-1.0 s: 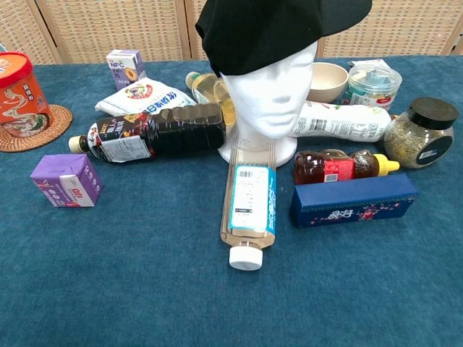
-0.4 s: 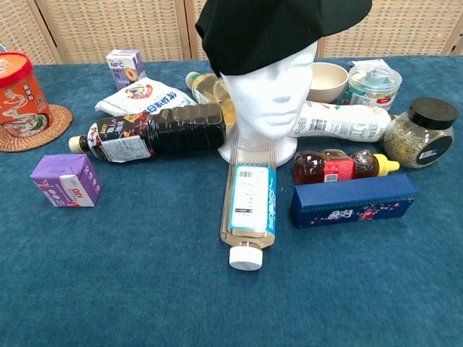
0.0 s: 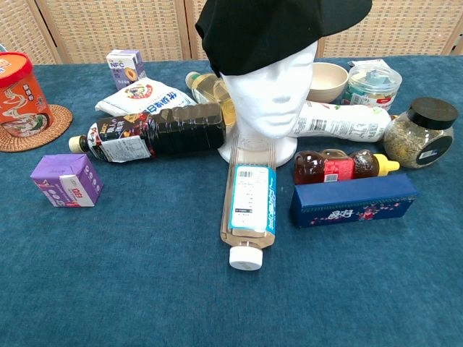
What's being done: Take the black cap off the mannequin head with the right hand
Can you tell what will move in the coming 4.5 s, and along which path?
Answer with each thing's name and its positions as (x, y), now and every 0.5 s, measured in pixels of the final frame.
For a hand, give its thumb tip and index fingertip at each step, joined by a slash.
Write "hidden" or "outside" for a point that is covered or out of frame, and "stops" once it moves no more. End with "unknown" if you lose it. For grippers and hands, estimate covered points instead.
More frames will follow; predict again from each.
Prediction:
black baseball cap: (279, 23) (279, 23) (279, 23) (279, 22) (275, 6) (329, 4) hidden (412, 0) (421, 23) (402, 65)
right robot hand: outside (435, 71)/(462, 0) (365, 43)/(391, 0) (332, 40)/(349, 0) (317, 15)/(322, 0) (333, 0)/(344, 0) outside outside (459, 45)/(459, 22) (441, 87)/(443, 70)

